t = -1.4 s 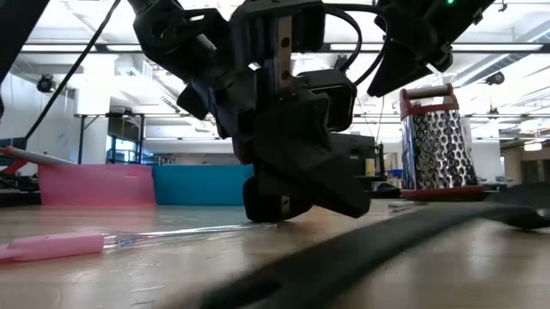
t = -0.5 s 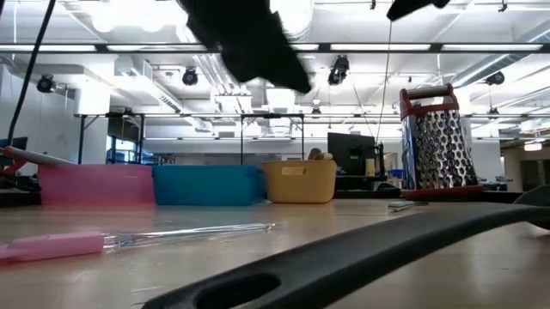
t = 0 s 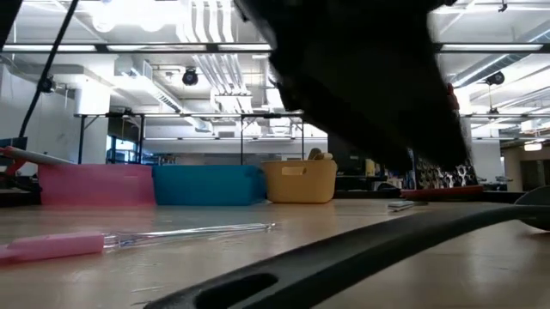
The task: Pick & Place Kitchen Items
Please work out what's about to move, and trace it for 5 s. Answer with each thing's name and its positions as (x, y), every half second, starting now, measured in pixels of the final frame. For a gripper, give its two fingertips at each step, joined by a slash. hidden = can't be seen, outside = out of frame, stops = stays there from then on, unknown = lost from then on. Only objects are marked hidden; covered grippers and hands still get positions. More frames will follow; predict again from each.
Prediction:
black plastic serving spoon: (365, 249) (371, 252) (376, 255) (372, 250) (361, 240) (372, 204) (278, 63) (206, 46) (147, 67) (95, 98) (76, 126)
robot's left gripper: (385, 153)/(421, 142) (394, 213)/(451, 217) (430, 201)/(503, 181) (442, 198)/(534, 171) (405, 268)/(460, 292) (395, 230)/(404, 237) (241, 62)/(241, 66) (159, 26)/(160, 26) (124, 51)/(124, 52) (89, 100)/(90, 100) (79, 135)/(81, 135)
robot's right gripper: (403, 23)/(402, 24) (419, 43)/(419, 43) (418, 42)/(418, 42) (418, 42)/(418, 42) (418, 42)/(418, 42) (419, 43)/(419, 43) (399, 3)/(399, 3) (402, 14)/(402, 14) (408, 37)/(408, 37) stops

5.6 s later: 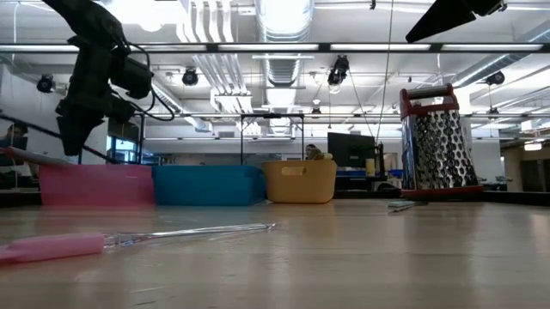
black plastic serving spoon: (70, 144) (77, 162) hidden hidden hidden hidden hidden hidden hidden hidden hidden
metal table knife: (405, 205) (405, 205) (405, 205) (405, 205) (405, 205) (405, 205) (405, 205) (418, 206) (458, 208) stops
robot's left gripper: (66, 149)/(71, 149) (82, 133)/(91, 132) (121, 97)/(133, 89) (158, 60)/(167, 40) (180, 78)/(183, 55) (180, 75)/(183, 51) (180, 75)/(181, 49) stops
robot's right gripper: (408, 40)/(408, 40) (408, 40)/(408, 40) (406, 45)/(406, 45) (402, 107)/(402, 102) (397, 137)/(387, 132) (385, 147)/(388, 145) (373, 179)/(393, 185) (381, 207)/(396, 210) (424, 178)/(437, 180) (456, 175)/(476, 175) (493, 229)/(508, 222)

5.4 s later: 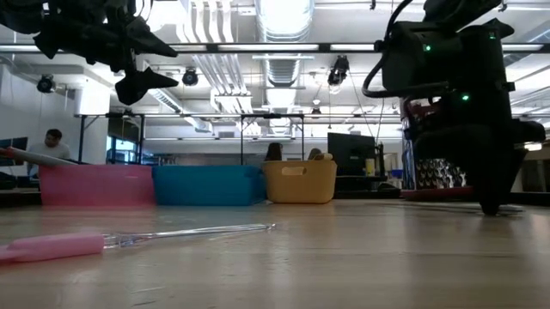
metal table knife: (460, 207) (449, 163) (385, 93) (368, 110) (351, 126) (333, 143) (337, 151) (329, 156) (325, 160) stops
robot's left gripper: (176, 83)/(176, 56) (176, 83)/(176, 56) (177, 80)/(178, 53) (177, 81)/(177, 54) (175, 86)/(175, 60) (174, 87)/(175, 61) (174, 87)/(175, 61) (174, 87)/(175, 61) (174, 87)/(175, 61) (176, 90)/(176, 64) (189, 12)/outside
robot's right gripper: (507, 221)/(509, 220) (486, 170)/(488, 170) (399, 97)/(401, 98) (370, 96)/(372, 97) (325, 116)/(327, 117) (340, 135)/(342, 135) (345, 142)/(348, 143) (332, 149)/(337, 149) (322, 140)/(331, 142) (321, 35)/(333, 39) outside

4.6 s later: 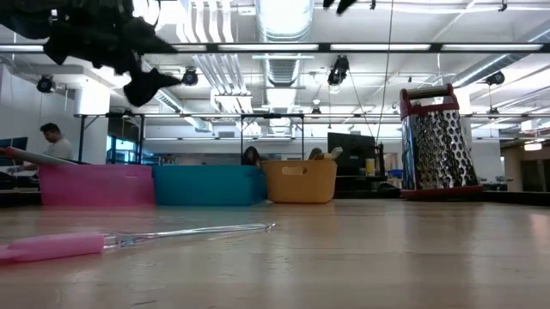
pink spatula with clear handle: (120, 240) (120, 240) (120, 240) (120, 240) (121, 240) (121, 240) (125, 240) (156, 208) (189, 91) (203, 74) hidden
robot's left gripper: (180, 82)/(176, 54) (187, 9)/outside (161, 32)/outside (152, 114)/(116, 98) (116, 182)/(60, 171) (86, 220)/outside (70, 303)/outside outside (143, 109)/(141, 109) (200, 71)/(201, 72) (202, 128)/(202, 128)
robot's right gripper: (325, 14)/(337, 19) outside (379, 5)/(383, 7) (384, 9)/(388, 12) (383, 11)/(391, 15) (383, 14)/(393, 18) stops

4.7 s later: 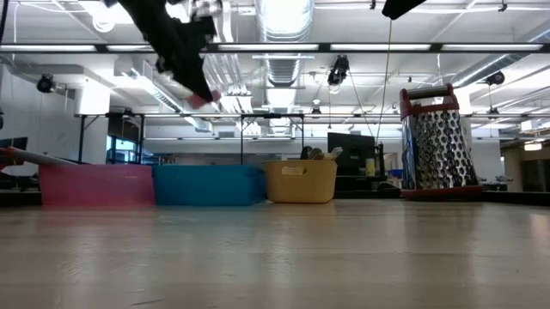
robot's left gripper: (207, 97)/(207, 97) (200, 152)/(201, 152) (197, 190)/(198, 190) (192, 188)/(198, 187) (206, 162)/(215, 159) (227, 85)/(234, 81) (214, 15)/(216, 6) (166, 35)/(162, 32) (124, 23)/(123, 22) (117, 41)/(117, 41) (133, 83)/(133, 83)
robot's right gripper: (385, 16)/(391, 18) (386, 16)/(390, 18) (387, 16)/(389, 17) (386, 16)/(391, 19) (384, 16)/(392, 19) (384, 15)/(390, 17) (353, 1)/(353, 1) (372, 46)/(372, 46) (404, 29)/(404, 29) (400, 65)/(400, 65) (401, 100)/(401, 100)

